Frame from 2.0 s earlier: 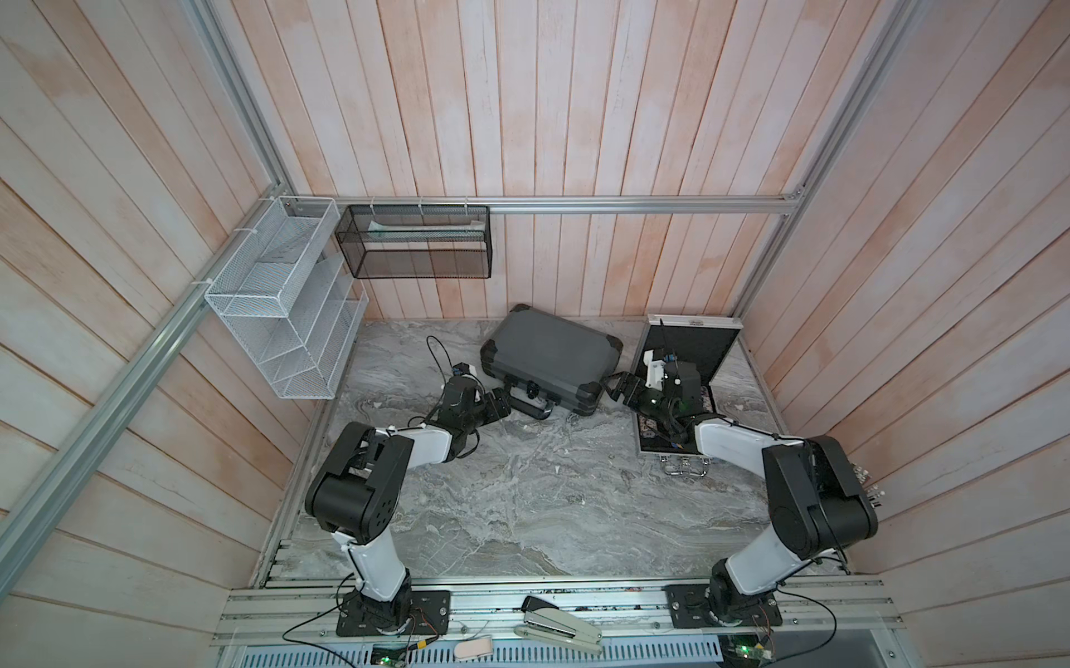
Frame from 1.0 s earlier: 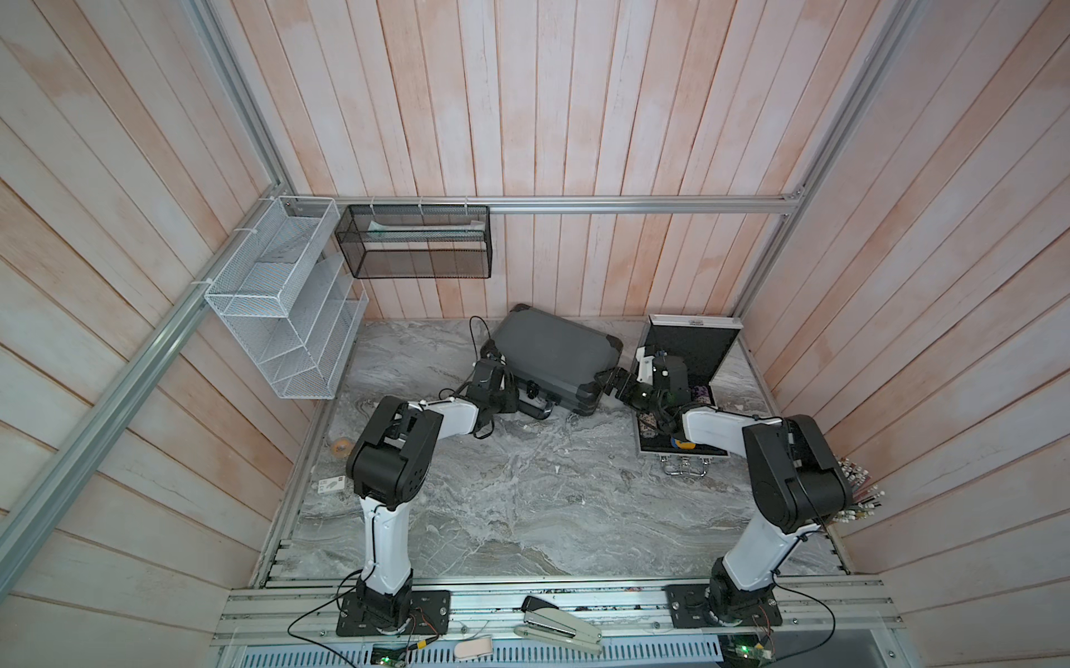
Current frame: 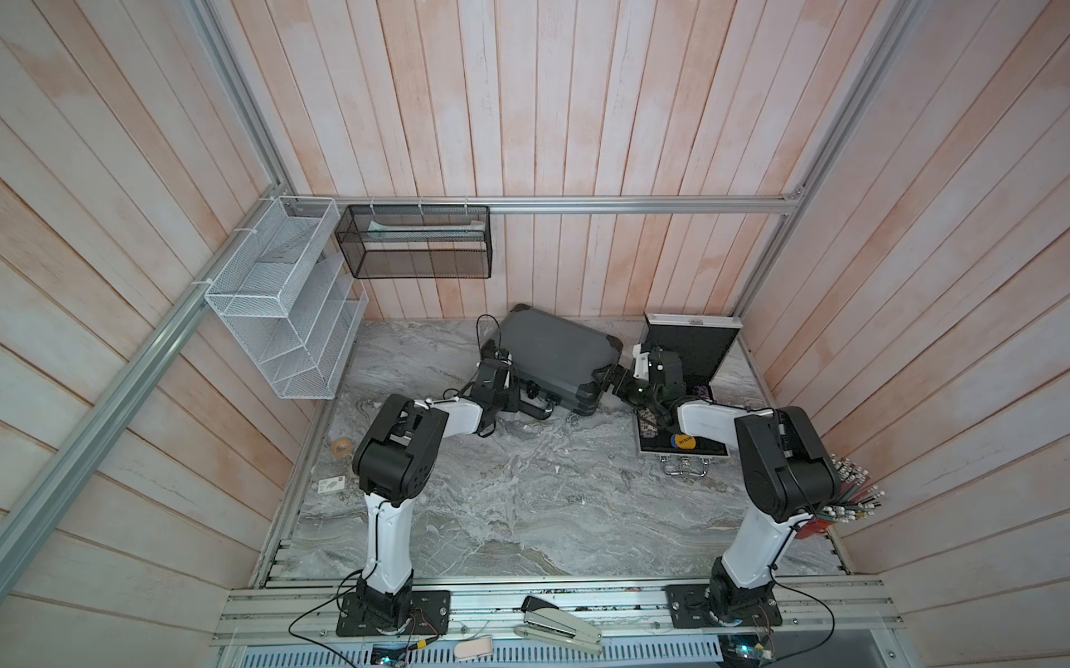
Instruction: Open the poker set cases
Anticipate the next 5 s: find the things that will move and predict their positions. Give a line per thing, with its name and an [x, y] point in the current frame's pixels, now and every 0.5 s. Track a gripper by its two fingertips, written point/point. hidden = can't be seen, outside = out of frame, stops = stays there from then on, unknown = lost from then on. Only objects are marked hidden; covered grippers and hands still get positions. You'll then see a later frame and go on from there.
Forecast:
large dark grey poker case: [550, 361] [545, 366] [540, 371] [532, 379] [523, 391] stops
robot's left gripper: [505, 389]/[517, 391] [506, 402]/[516, 402] [504, 417]/[510, 416] [506, 430]/[513, 429] [502, 449]/[508, 447] [484, 457]/[511, 447] [469, 444]/[504, 431] [458, 443]/[493, 431] [459, 443]/[493, 431] [468, 440]/[502, 430] [468, 437]/[500, 427]
robot's right gripper: [593, 373]/[616, 387] [584, 372]/[607, 384] [575, 375]/[598, 384] [570, 378]/[594, 385] [563, 392]/[588, 397] [588, 400]/[615, 406] [578, 440]/[602, 440] [558, 453]/[575, 457] [549, 440]/[563, 447] [550, 432]/[564, 440] [550, 426]/[562, 434]

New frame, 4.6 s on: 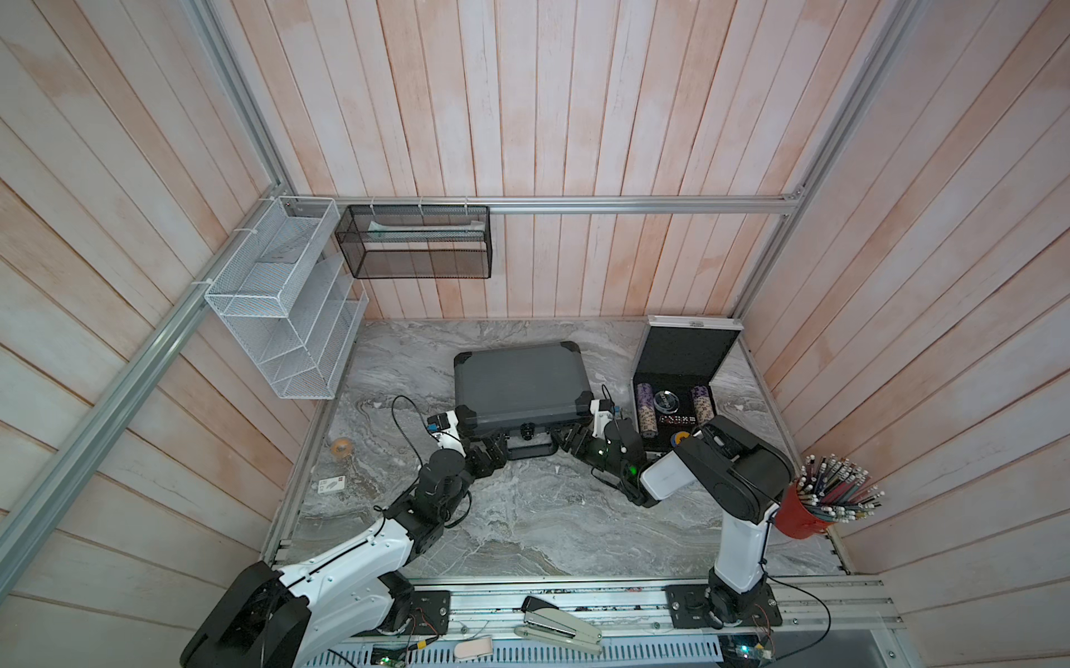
robot's left gripper: [470, 440]/[503, 430] [466, 438]/[497, 427] [466, 438]/[496, 427] [466, 438]/[496, 427] [479, 452]/[505, 439] [488, 459]/[508, 444] [497, 466]/[511, 451] [503, 460]/[513, 446] [508, 454]/[516, 442] stops

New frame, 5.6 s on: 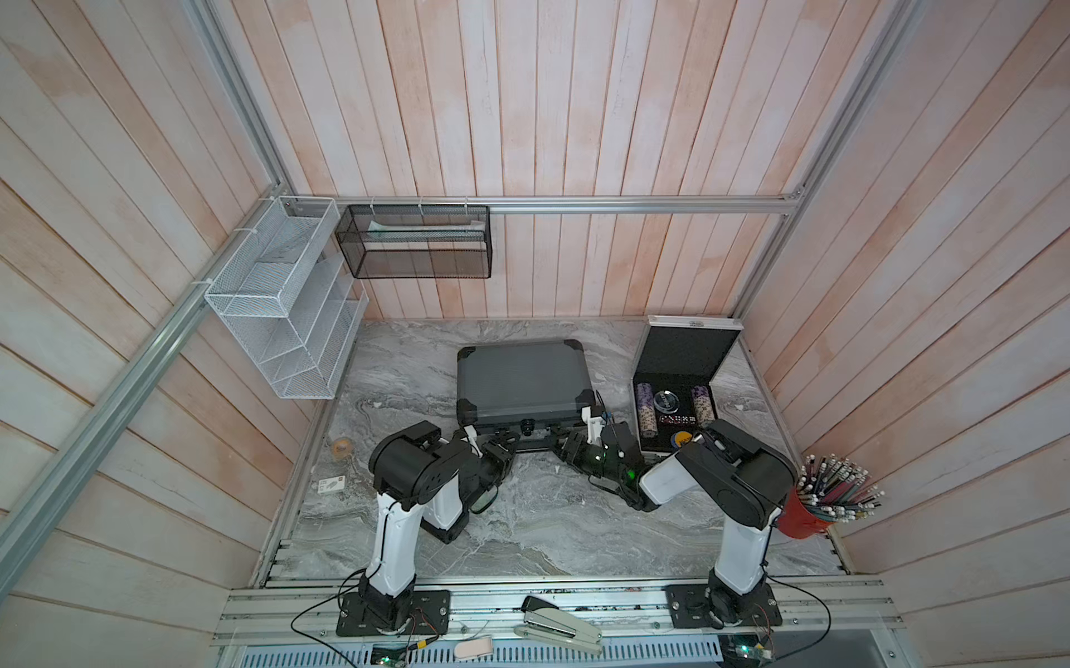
robot's left gripper: [516, 444]/[518, 436] [517, 440]/[518, 436] [519, 437]/[519, 433] [519, 436]/[519, 431] [520, 432]/[521, 427] [526, 425]/[526, 420] [528, 427]/[528, 422] stops
robot's right gripper: [544, 440]/[554, 448] [545, 440]/[558, 449] [548, 441]/[564, 451] [546, 440]/[562, 449] [544, 438]/[557, 447] [539, 434]/[551, 442] [535, 428]/[546, 436] stops

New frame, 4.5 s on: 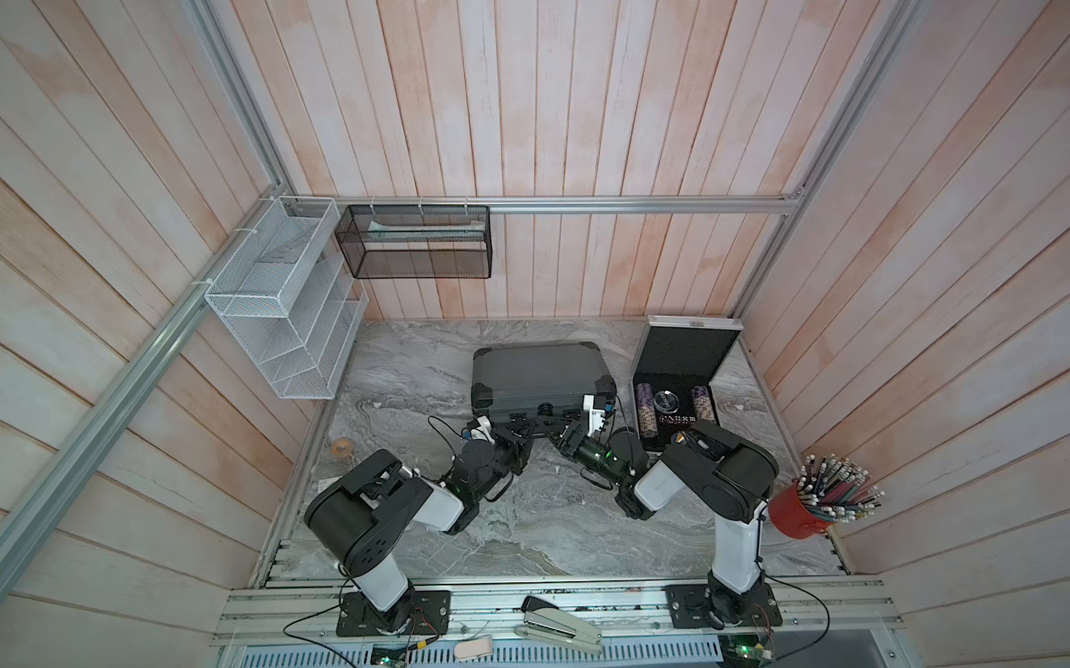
robot's left gripper: [536, 426]/[536, 421] [536, 429]/[536, 424] [537, 427]/[536, 423] [538, 427]/[537, 422] [538, 426]/[538, 422] [539, 427]/[538, 422] [537, 425]/[536, 420] [537, 434]/[536, 429] [535, 444]/[534, 439] [533, 450]/[532, 445] [532, 454]/[531, 446]
robot's right gripper: [537, 420]/[543, 428] [537, 421]/[545, 430] [538, 420]/[546, 429] [540, 420]/[548, 428] [540, 420]/[548, 429] [541, 420]/[549, 430] [541, 421]/[545, 430] [539, 434]/[550, 444] [540, 446]/[555, 455] [541, 455]/[559, 463] [553, 454]/[576, 456]

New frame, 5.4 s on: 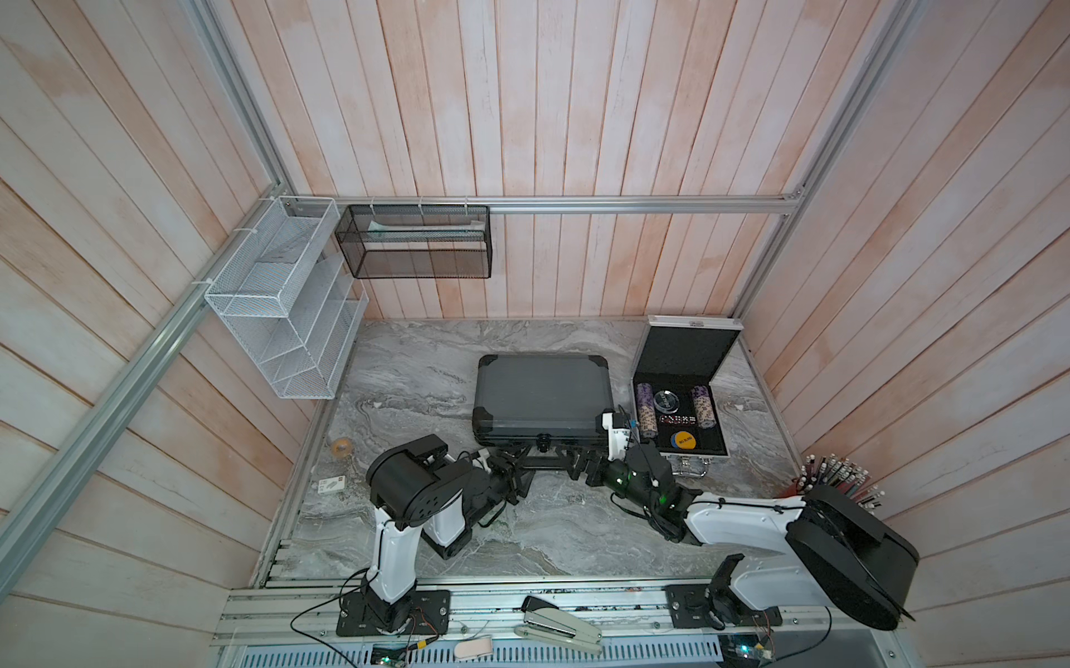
robot's left gripper: [534, 466]/[531, 445] [529, 473]/[526, 444] [509, 468]/[512, 436] [468, 438]/[484, 411] [455, 425]/[483, 405] [460, 425]/[488, 409] stops
robot's right gripper: [558, 448]/[582, 449] [554, 444]/[580, 444] [543, 445]/[569, 441] [534, 449]/[560, 442] [529, 448]/[555, 440] [524, 450]/[550, 441] [520, 454]/[548, 442] [518, 458]/[546, 443] [519, 461]/[548, 446] [538, 440]/[571, 425] [584, 415]/[623, 413]

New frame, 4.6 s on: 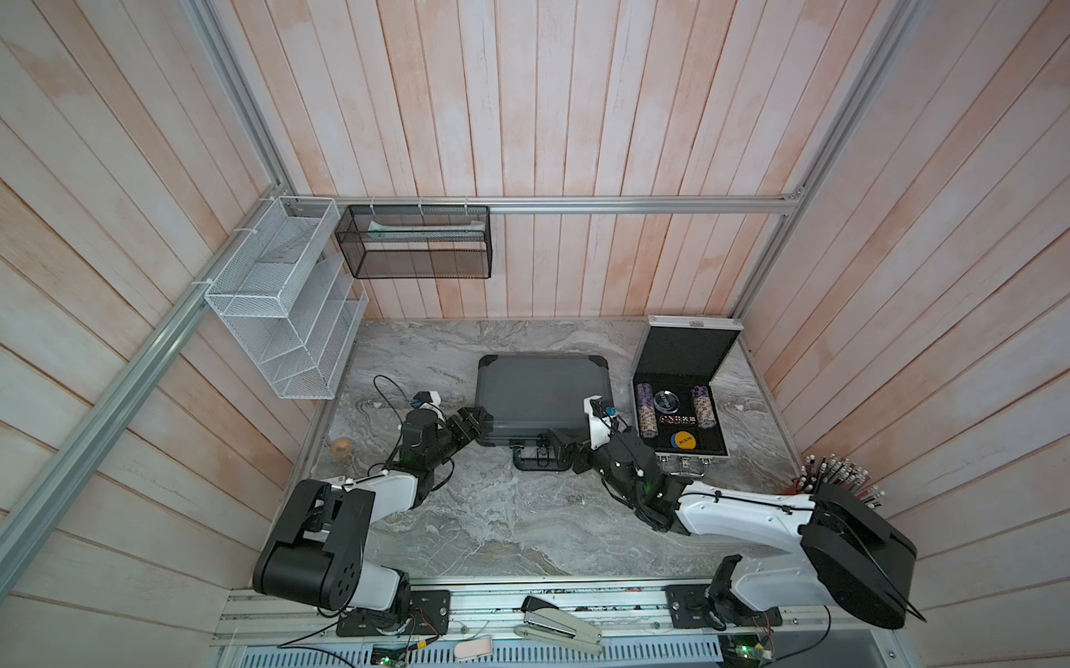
robot's left gripper: [464, 427]/[484, 411] [465, 428]/[487, 412] [467, 422]/[496, 413] [466, 422]/[496, 417] [473, 425]/[504, 422] [466, 428]/[498, 422] [464, 434]/[497, 427] [462, 441]/[495, 432] [458, 437]/[488, 425] stops
robot's right gripper: [549, 431]/[585, 418] [596, 410]/[635, 411] [615, 422]/[649, 427] [611, 417]/[637, 424] [599, 424]/[620, 433] [592, 418]/[610, 426] [591, 413]/[608, 421] [587, 402]/[605, 408] [584, 391]/[603, 395] [581, 377]/[602, 377] [577, 363]/[599, 362]

